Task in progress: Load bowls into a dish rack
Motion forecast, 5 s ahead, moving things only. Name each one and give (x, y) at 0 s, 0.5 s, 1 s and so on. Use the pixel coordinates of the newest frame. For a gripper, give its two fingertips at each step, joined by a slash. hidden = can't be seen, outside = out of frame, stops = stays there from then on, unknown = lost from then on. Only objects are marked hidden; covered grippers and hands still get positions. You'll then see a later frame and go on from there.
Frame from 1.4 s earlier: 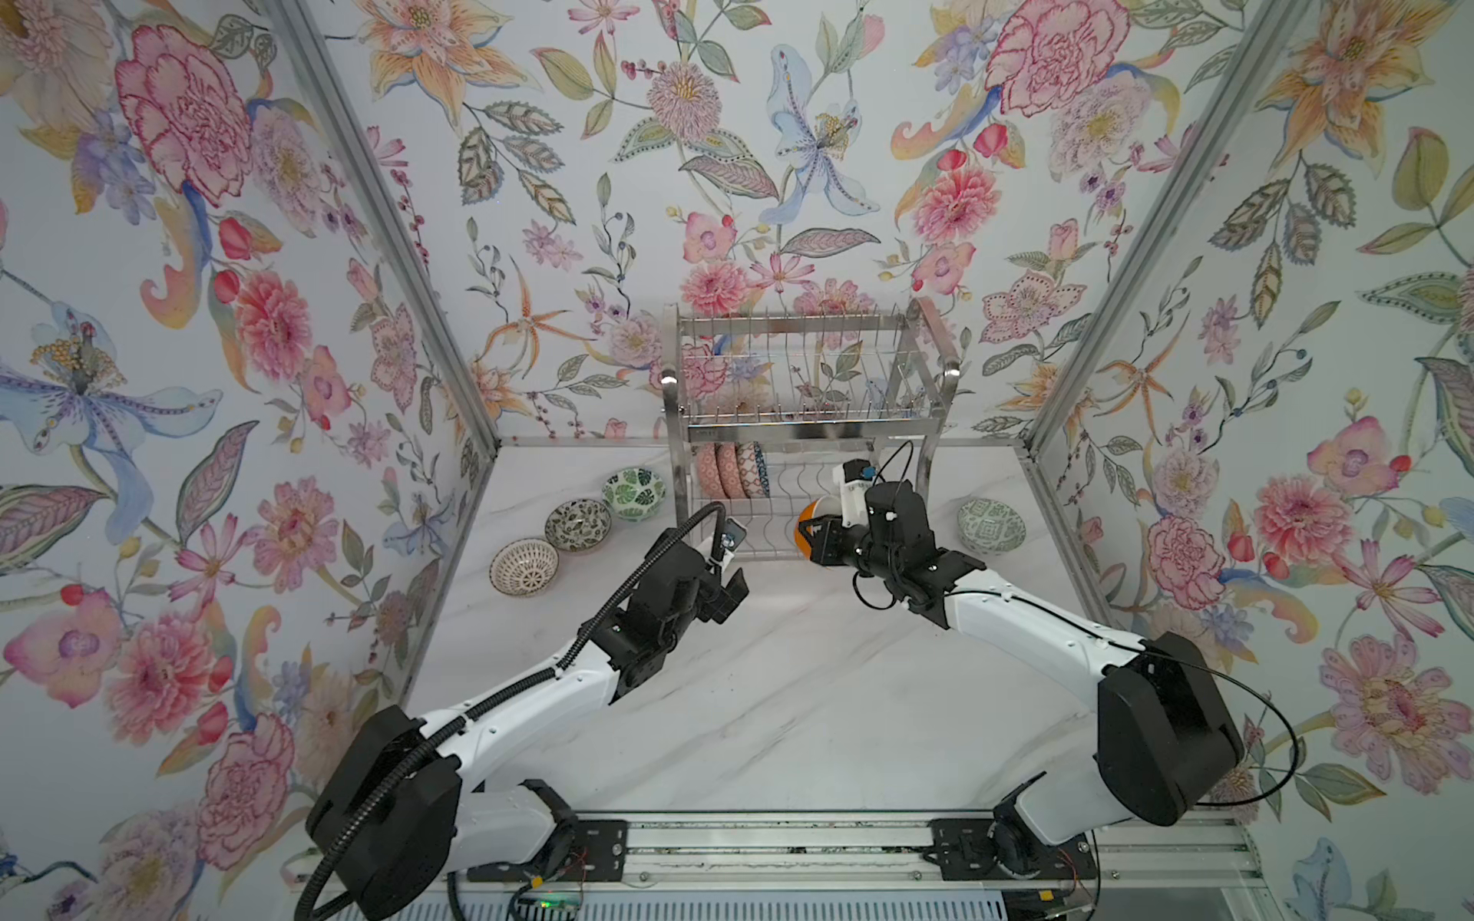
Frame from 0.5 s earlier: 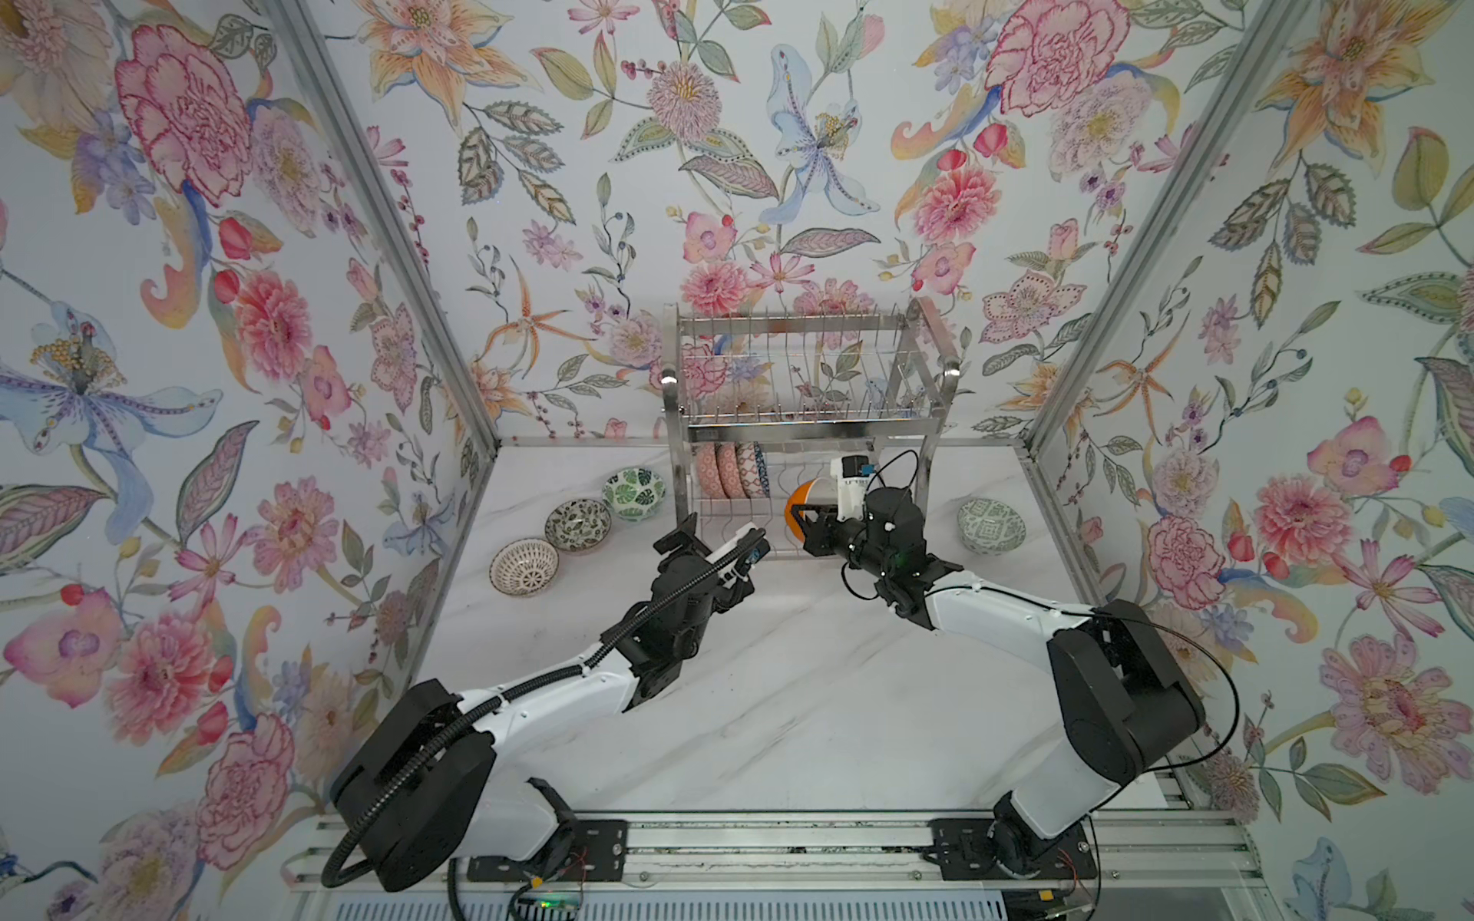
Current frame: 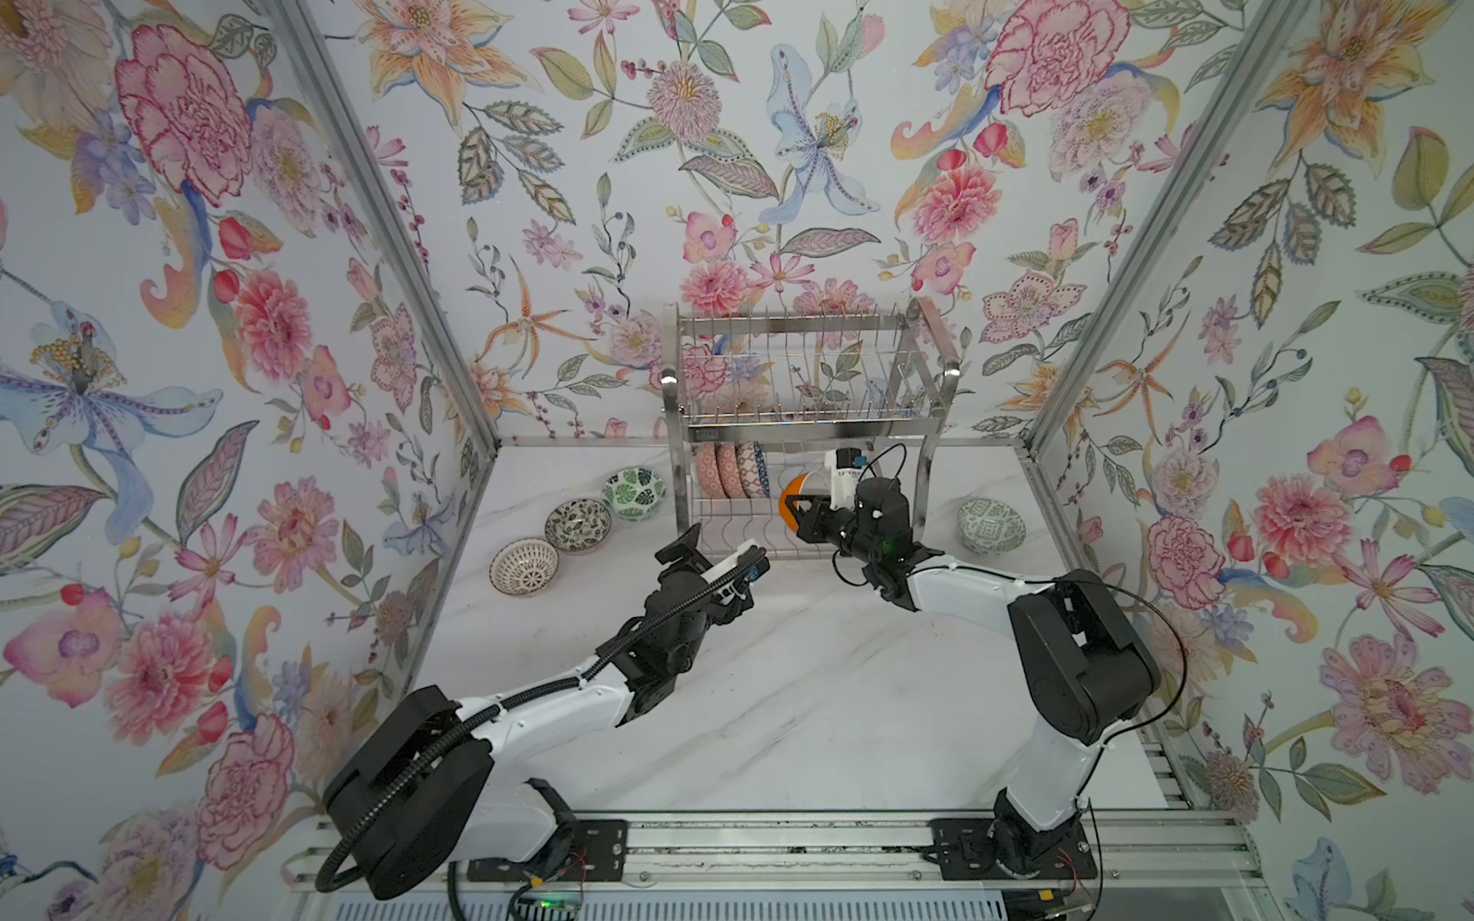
orange bowl: (797, 504) (788, 492) (780, 480) (771, 467) stops
robot's right gripper: (788, 498)/(791, 499) (781, 480)/(784, 481) (773, 462)/(774, 463) (769, 452)/(770, 453) (764, 450)/(765, 451) (764, 452)/(765, 453) (765, 452)/(766, 454) (766, 453)/(768, 454) (766, 453)/(768, 456) (766, 454)/(769, 457) (769, 462)/(773, 467)

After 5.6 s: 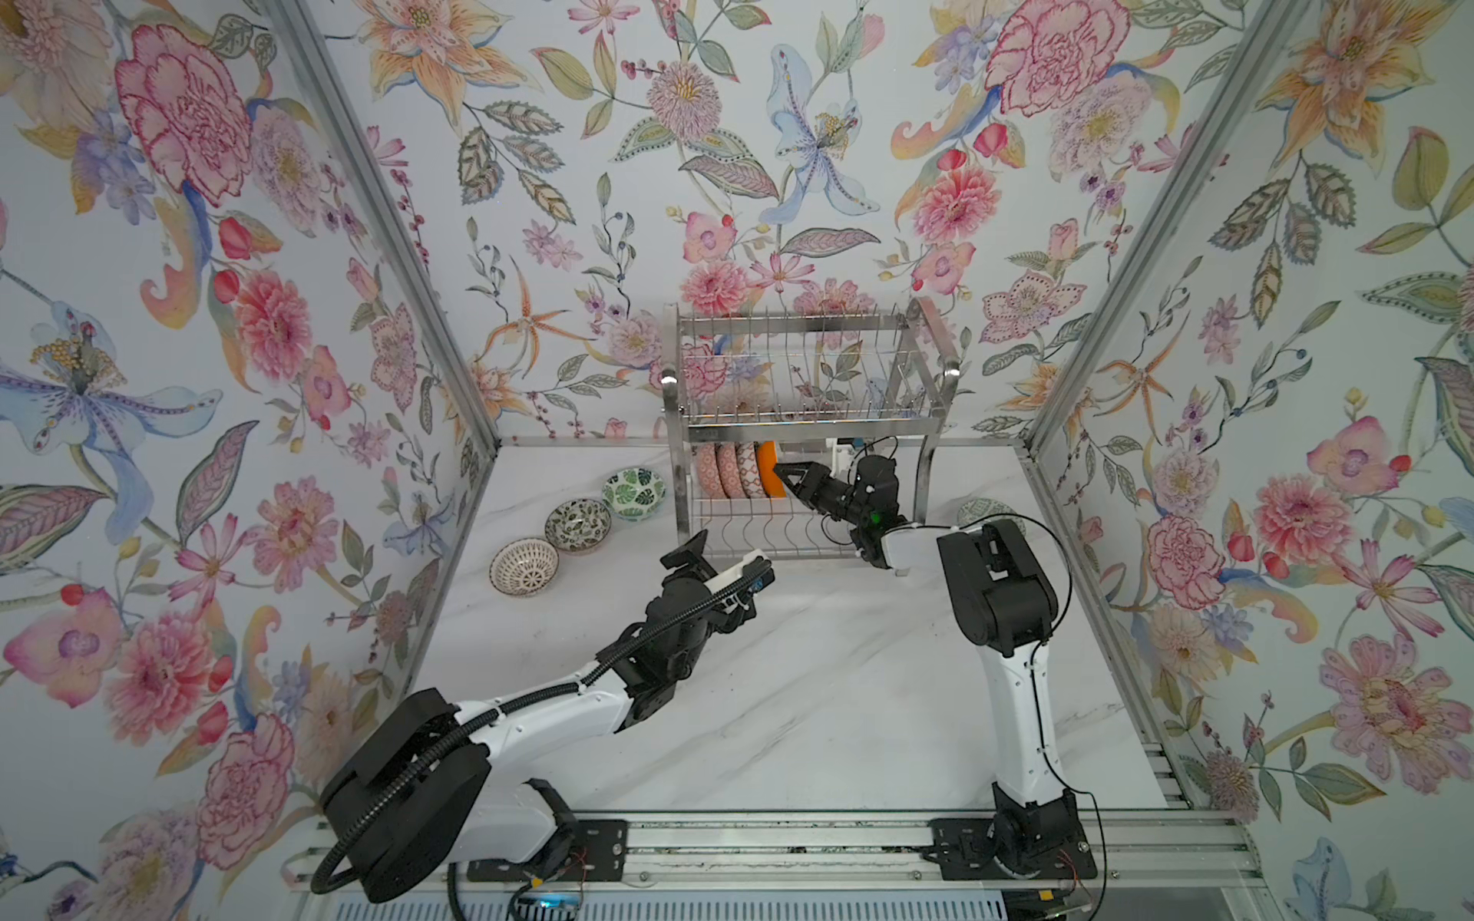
robot's left gripper: (705, 534)/(745, 578) (705, 534)/(746, 578) (705, 534)/(745, 578) (699, 532)/(742, 574) (698, 529)/(746, 568) (724, 517)/(776, 554) (745, 516)/(797, 553) (747, 518)/(798, 556) stops
robot's right gripper: (774, 467)/(780, 473) (780, 472)/(787, 479) (781, 478)/(794, 484) (784, 503)/(815, 507) (803, 524)/(850, 524) (881, 515)/(934, 522) (912, 503)/(956, 519) (894, 498)/(929, 509) (881, 501)/(917, 510) (886, 509)/(923, 520) (946, 512)/(988, 532)

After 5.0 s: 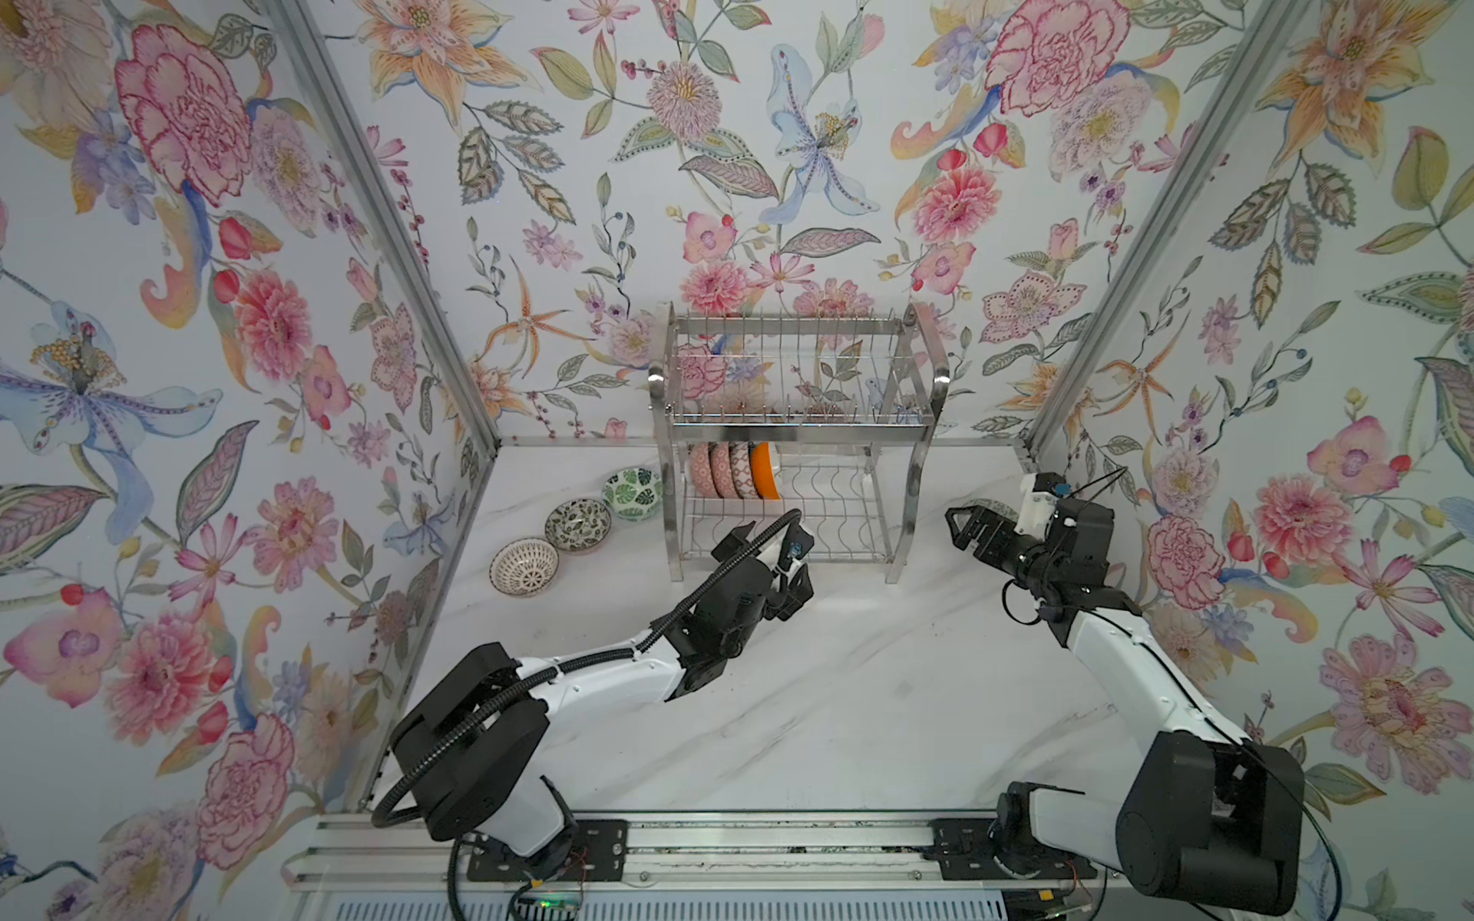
pale green patterned bowl: (990, 525) (990, 525) (990, 525) (993, 526) (995, 527) (1000, 529) (996, 546) (986, 559) (982, 563) (967, 553) (927, 542)
robot's left gripper: (755, 526)/(804, 566) (782, 531)/(830, 572) (809, 521)/(852, 567) (820, 516)/(858, 564) (821, 517)/(858, 564) (819, 516)/(856, 563) (816, 510)/(852, 558) (830, 513)/(862, 567) (855, 527)/(882, 589) (849, 522)/(877, 581) (800, 500)/(842, 553)
robot's right gripper: (949, 513)/(992, 535) (955, 504)/(994, 532) (946, 501)/(977, 519) (952, 510)/(974, 520) (956, 514)/(972, 519) (966, 514)/(973, 516) (960, 534)/(964, 536) (951, 550)/(954, 551) (942, 555)/(946, 556) (929, 535)/(933, 536) (889, 531)/(893, 532)

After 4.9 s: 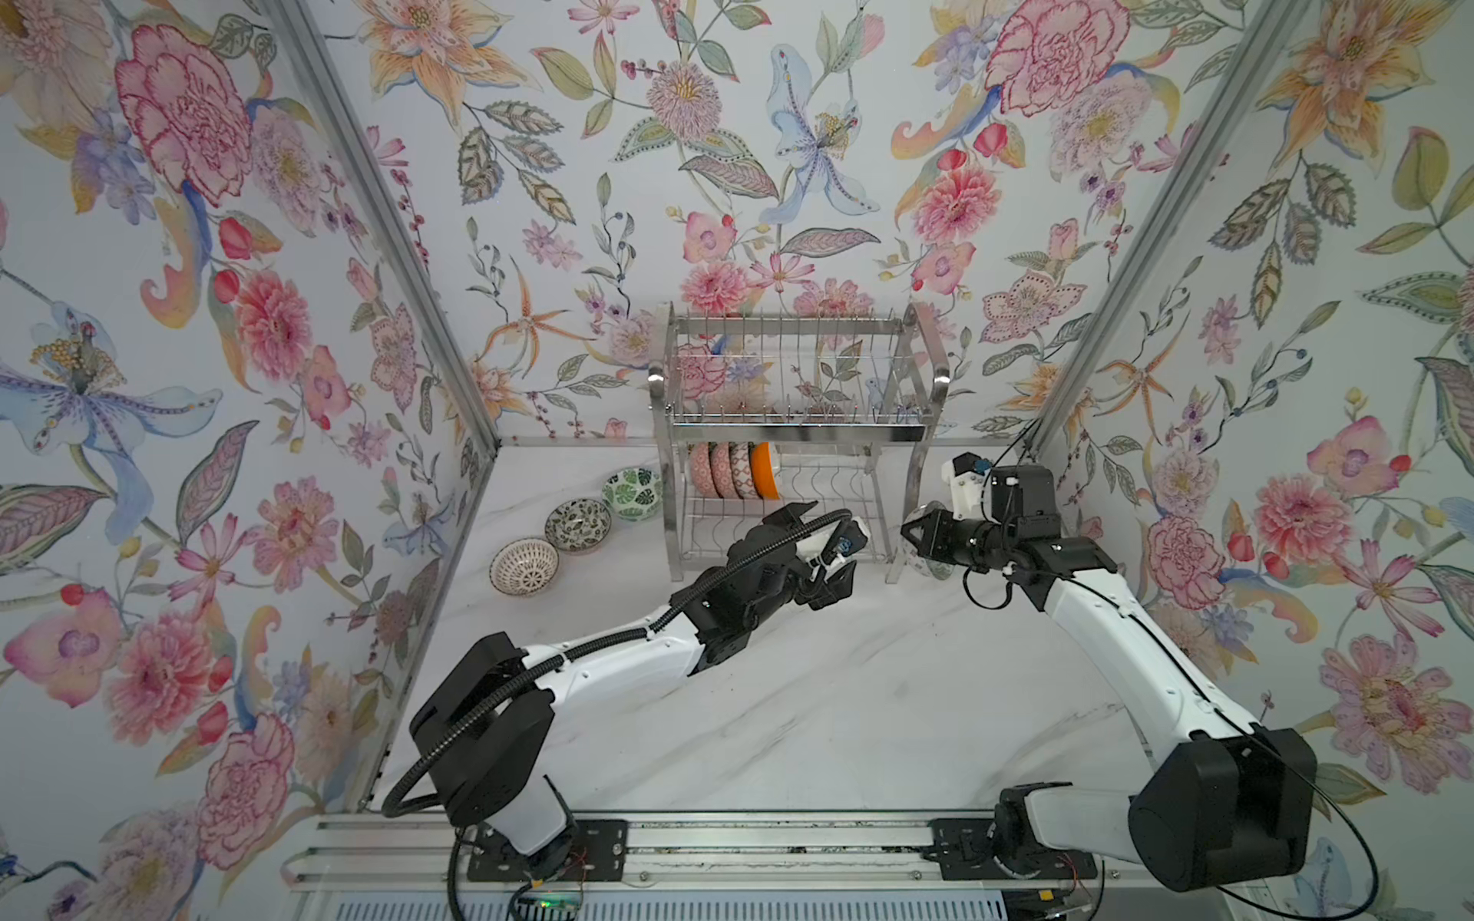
pale green patterned bowl: (940, 543) (877, 536) (834, 525) (822, 520) (819, 502) (812, 487) (804, 478) (797, 472) (789, 470) stops
robot's left gripper: (813, 504)/(851, 559) (749, 504)/(801, 542) (728, 529)/(781, 559) (726, 533)/(778, 563) (728, 524)/(779, 558) (723, 511)/(776, 540) (712, 513)/(766, 540) (715, 521)/(768, 547) (726, 528)/(776, 560) stops
robot's right gripper: (902, 530)/(905, 531) (844, 533)/(847, 533) (806, 525)/(809, 525) (796, 522)/(799, 522) (792, 503)/(795, 504) (793, 478)/(795, 479) (787, 473)/(789, 475) (786, 458)/(788, 459) (781, 455)/(782, 456) stops

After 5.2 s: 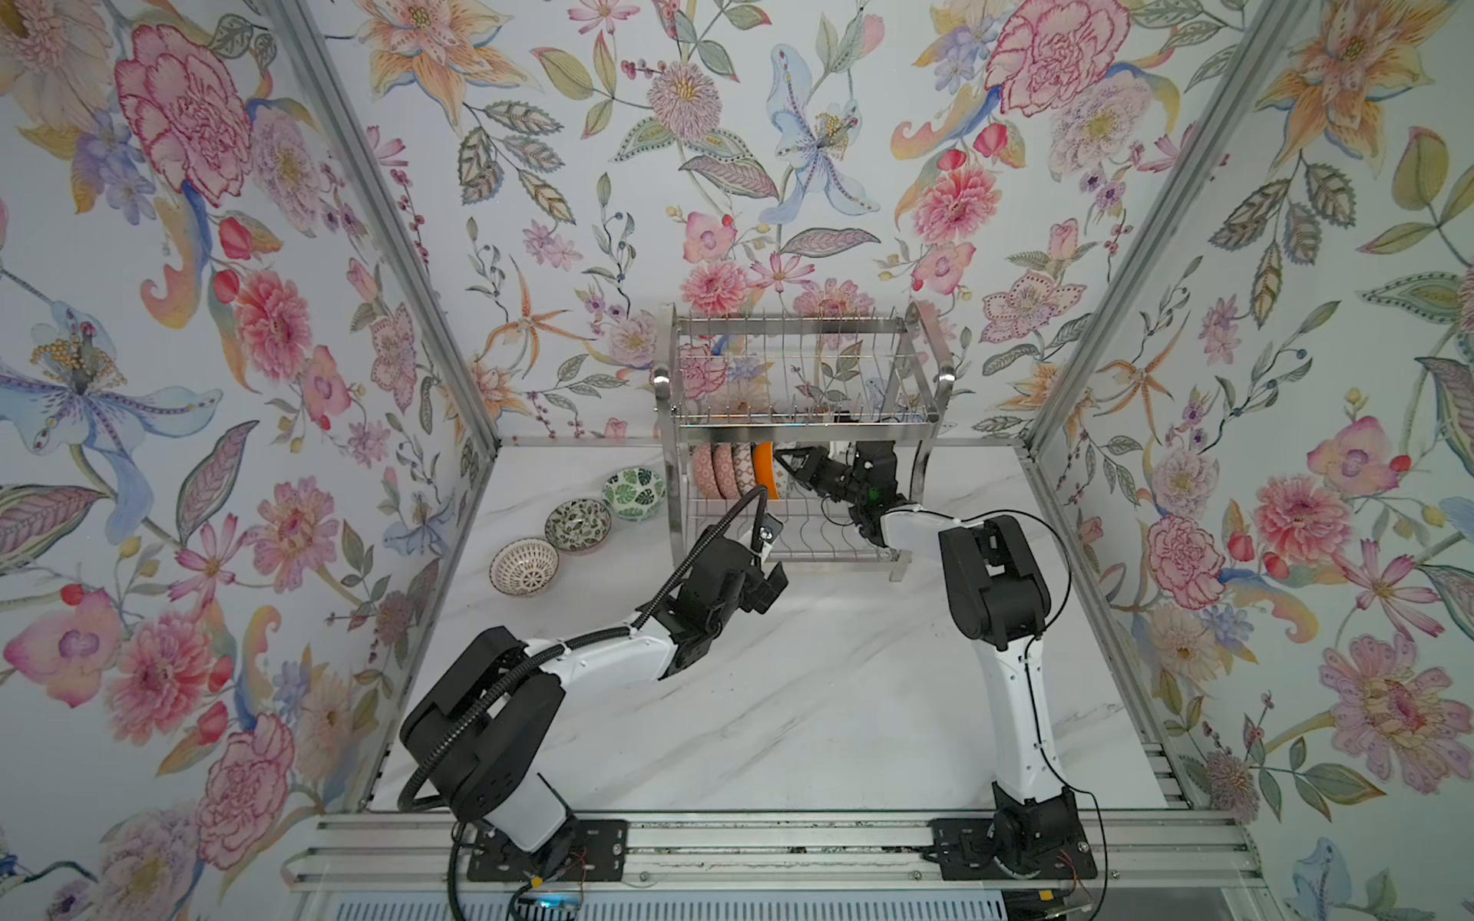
robot's right gripper: (777, 453)/(778, 454) (777, 452)/(779, 454) (778, 451)/(780, 454) (778, 454)/(782, 458) (783, 457)/(787, 462) (785, 458)/(791, 465) (792, 454)/(800, 463) (800, 450)/(810, 462) (793, 451)/(808, 465) (790, 467)/(814, 488) (786, 474)/(815, 493)

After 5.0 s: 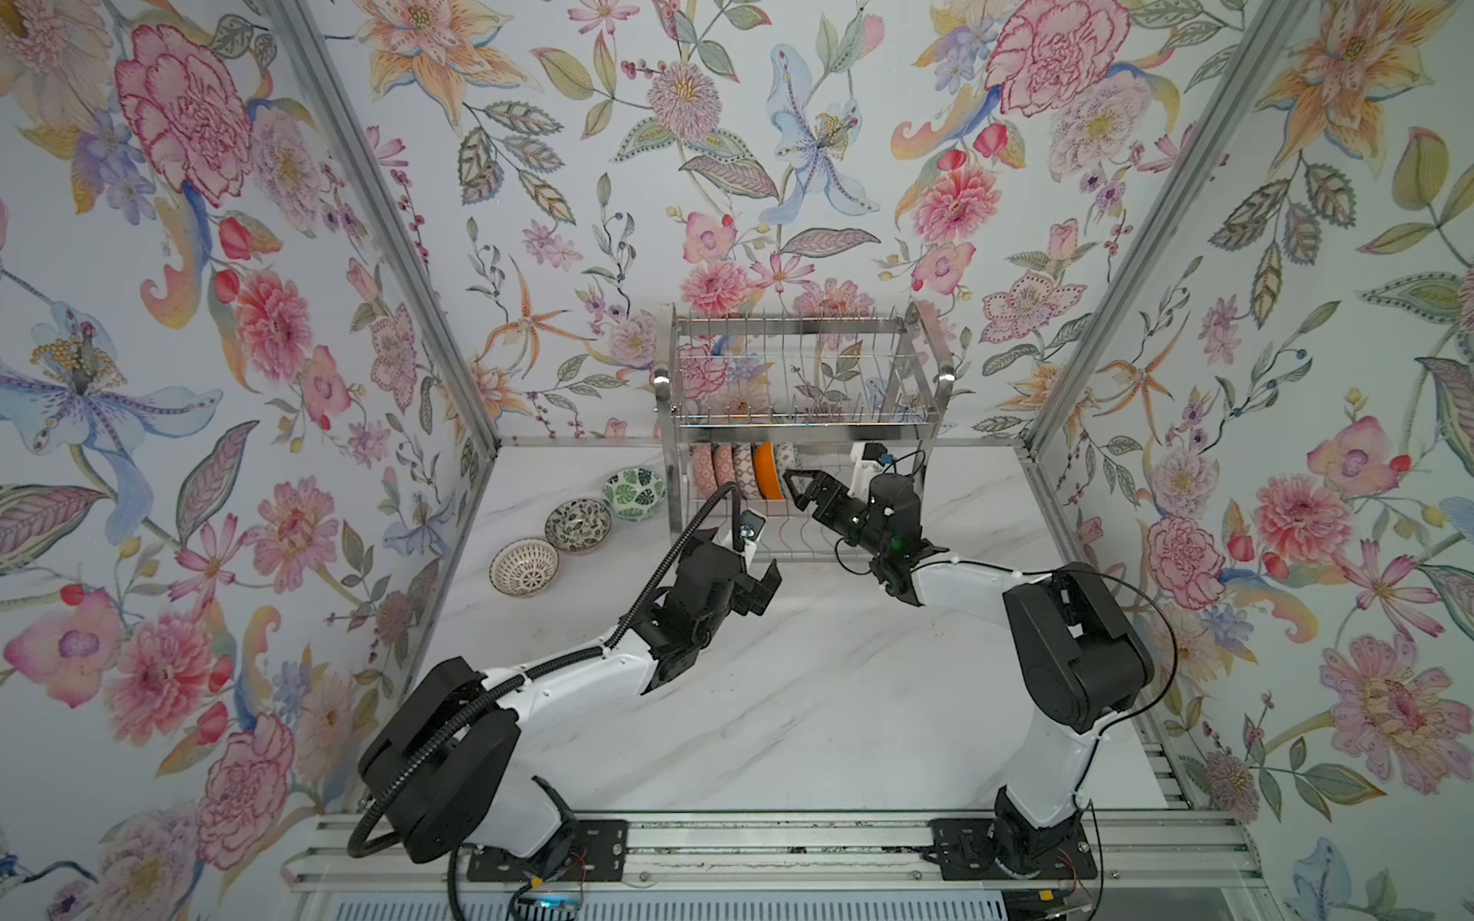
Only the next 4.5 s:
robot's left gripper: (716, 531)/(771, 560) (671, 563)/(729, 576) (580, 560)/(643, 558) (507, 564)/(568, 552) (523, 577)/(580, 572) (537, 578)/(575, 574) (551, 574)/(561, 572) (558, 575)/(561, 575) (590, 601)/(594, 601) (667, 622)/(670, 622)
robot's right gripper: (786, 474)/(815, 493) (776, 512)/(816, 523) (724, 559)/(780, 543) (697, 567)/(753, 543) (678, 571)/(733, 545) (699, 573)/(753, 552) (708, 572)/(762, 554) (712, 571)/(766, 553) (721, 561)/(774, 544) (761, 553)/(815, 531)

